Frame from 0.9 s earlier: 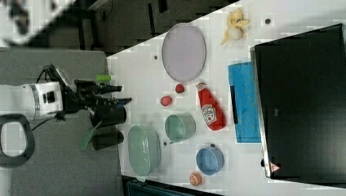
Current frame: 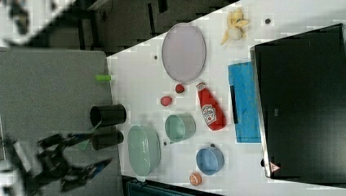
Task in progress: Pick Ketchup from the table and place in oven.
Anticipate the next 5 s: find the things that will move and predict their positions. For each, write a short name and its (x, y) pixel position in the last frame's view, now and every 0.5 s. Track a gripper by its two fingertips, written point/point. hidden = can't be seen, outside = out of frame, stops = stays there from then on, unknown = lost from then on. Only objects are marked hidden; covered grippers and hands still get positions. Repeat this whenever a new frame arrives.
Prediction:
red ketchup bottle: (211, 109) (211, 109) (211, 109) (212, 109) (204, 107) (192, 103) (180, 100) (171, 92) (189, 90) (222, 94) (249, 96)
robot gripper: (112, 159)/(94, 135) (159, 141)/(147, 130) (204, 124)/(197, 124) (215, 116)/(208, 116) (213, 113)/(205, 114) (203, 113)/(193, 114) (193, 113)/(182, 115) (186, 108)/(172, 110) (204, 108)/(189, 109) (235, 112)/(220, 112) (259, 115)/(244, 114)

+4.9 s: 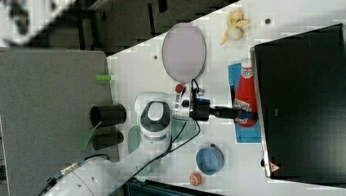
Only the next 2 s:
red ketchup bottle: (247, 96) (255, 96) (261, 95) hidden hidden
robot gripper: (258, 116)/(243, 115) (260, 113)/(246, 112) (241, 112)/(227, 108) (191, 112)/(176, 100) (149, 113)/(133, 94)

